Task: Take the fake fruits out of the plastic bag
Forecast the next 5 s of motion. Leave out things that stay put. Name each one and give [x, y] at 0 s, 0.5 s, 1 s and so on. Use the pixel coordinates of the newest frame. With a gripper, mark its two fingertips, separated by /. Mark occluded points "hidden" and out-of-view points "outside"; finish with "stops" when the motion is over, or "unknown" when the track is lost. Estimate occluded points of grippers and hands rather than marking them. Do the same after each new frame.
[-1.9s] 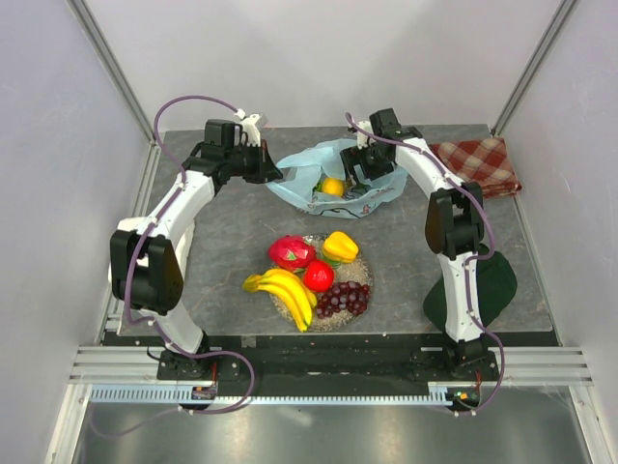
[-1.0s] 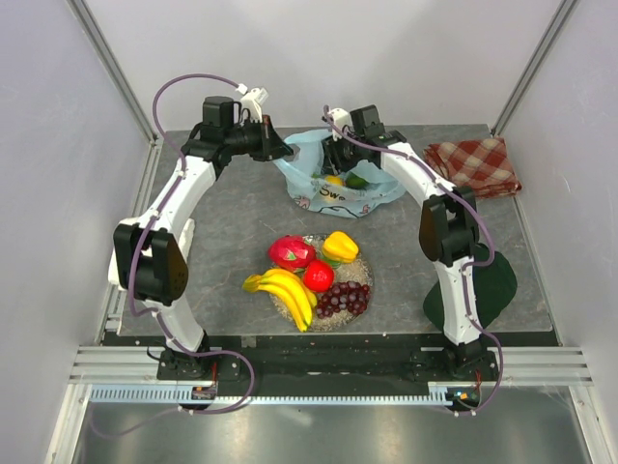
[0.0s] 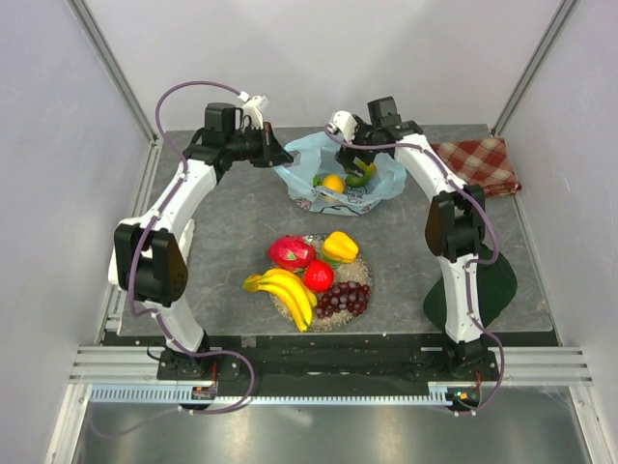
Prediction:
robot's right gripper: [346, 172]/[356, 147] [362, 195]/[356, 168] [365, 193]/[352, 172] [358, 178]/[354, 166] [346, 165]/[351, 148] [329, 184]/[331, 179] [332, 161]/[332, 161] [380, 148]/[382, 147] [344, 164]/[367, 159] [342, 166]/[362, 166] [357, 159]/[383, 160]

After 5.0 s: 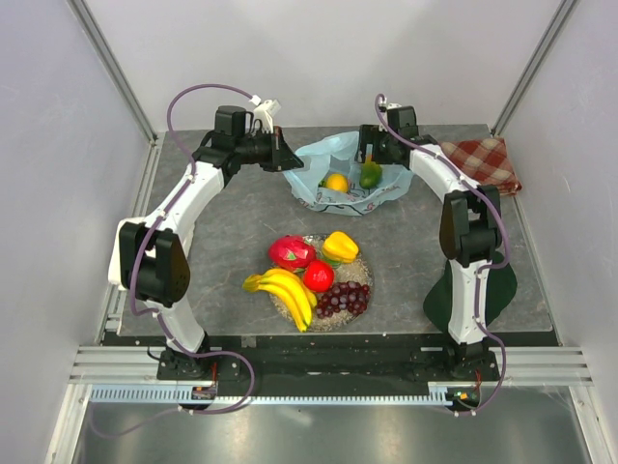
green and orange mango: [371, 172] [370, 173] [370, 174] [370, 175] [370, 175] [365, 168] [357, 168] [364, 244] [363, 262] [363, 270] [359, 270]
robot's left gripper: [303, 164]/[303, 164] [303, 164]/[303, 164] [303, 164]/[303, 164] [304, 163]/[304, 163] [304, 163]/[304, 163] [303, 166]/[303, 166] [302, 152]/[302, 152] [302, 147]/[302, 147] [300, 149]/[300, 149] [298, 152]/[298, 152] [298, 158]/[298, 158]
robot's right gripper: [357, 159]/[383, 160] [360, 174]/[386, 173] [360, 163]/[387, 160] [352, 173]/[377, 173] [354, 179]/[380, 178] [358, 172]/[374, 172] [353, 182]/[365, 176] [369, 262]/[372, 245] [380, 275]/[375, 256] [372, 280]/[366, 262] [365, 280]/[359, 263]

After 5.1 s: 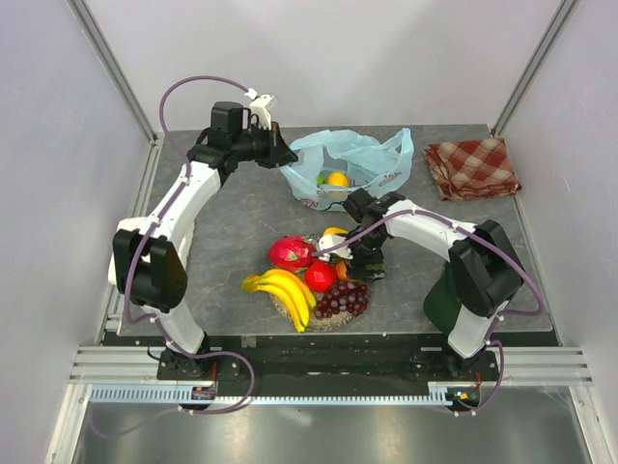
light blue plastic bag: [347, 168] [347, 168] [343, 174] [339, 175] [338, 175] [338, 176] [340, 174] [341, 172] [339, 176] [334, 185] [325, 181]
yellow-orange lemon: [337, 181] [337, 181] [337, 182] [336, 182] [338, 181] [337, 187] [341, 215] [344, 243] [344, 254] stops
small green watermelon: [323, 181] [323, 181] [324, 183] [323, 184] [322, 184] [321, 186] [321, 185] [320, 184] [315, 187] [309, 192] [304, 191]
robot's left gripper: [298, 158]/[298, 158] [298, 158]/[298, 158] [298, 170]/[298, 170] [295, 179]/[295, 179] [295, 183]/[295, 183] [295, 184]/[295, 184] [294, 178]/[294, 178] [294, 176]/[294, 176] [293, 176]/[293, 176] [278, 183]/[278, 183] [271, 184]/[271, 184]
robot's right gripper: [366, 284]/[358, 259] [365, 272]/[356, 243] [353, 186]/[365, 161] [331, 189]/[344, 176] [324, 191]/[341, 176] [326, 192]/[342, 178] [339, 190]/[351, 166] [344, 270]/[341, 244] [342, 262]/[336, 233] [319, 202]/[330, 180] [305, 190]/[322, 172]

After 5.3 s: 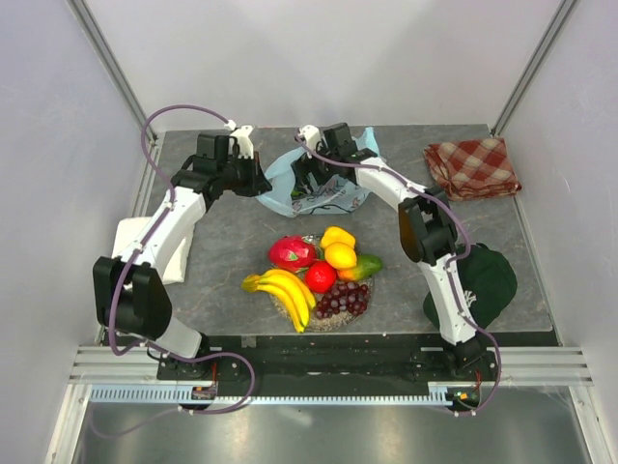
light blue plastic bag: [321, 178] [316, 177] [311, 173] [309, 171] [310, 169] [322, 171] [329, 174] [324, 178] [321, 174] [318, 169] [313, 169]
small green watermelon: [301, 189] [297, 188] [295, 179] hidden hidden hidden [297, 181] [298, 184] [298, 183] [296, 178] [301, 170]
robot's left gripper: [271, 187]/[271, 187] [269, 189]/[269, 189] [266, 190]/[266, 190] [265, 189]/[265, 189] [264, 186]/[264, 186] [263, 172]/[263, 172] [279, 181]/[279, 181] [274, 179]/[274, 179] stops
robot's right gripper: [296, 190]/[312, 173] [287, 199]/[303, 183] [279, 186]/[296, 171] [276, 186]/[294, 174] [276, 175]/[287, 168] [312, 190]/[315, 188] [353, 185]/[362, 178] [303, 193]/[317, 174] [291, 189]/[308, 175] [281, 187]/[297, 177] [292, 186]/[308, 174]

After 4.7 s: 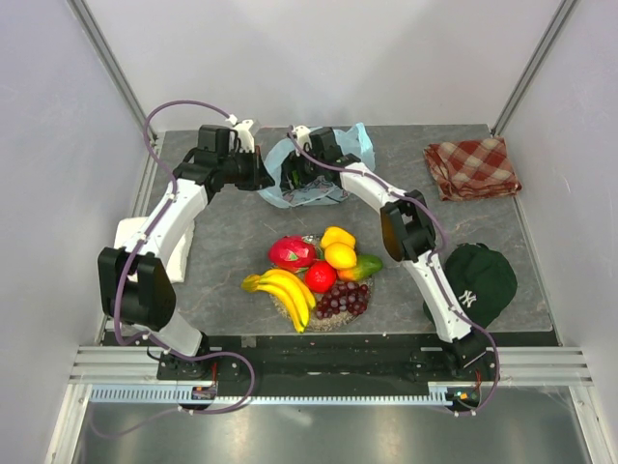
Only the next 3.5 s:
small green watermelon: [295, 177] [304, 167] [311, 219] [303, 262] [302, 266] [299, 270] stops
robot's left gripper: [274, 182]/[274, 182] [270, 179]/[270, 179] [272, 171]/[272, 171] [271, 168]/[271, 168] [271, 167]/[271, 167] [269, 164]/[269, 164] [269, 163]/[269, 163] [254, 155]/[279, 158]
robot's right gripper: [280, 186]/[297, 175] [302, 181]/[317, 166] [316, 236]/[317, 210] [318, 277]/[309, 249] [316, 276]/[308, 247] [311, 286]/[302, 258] [308, 273]/[301, 239] [350, 193]/[373, 165]

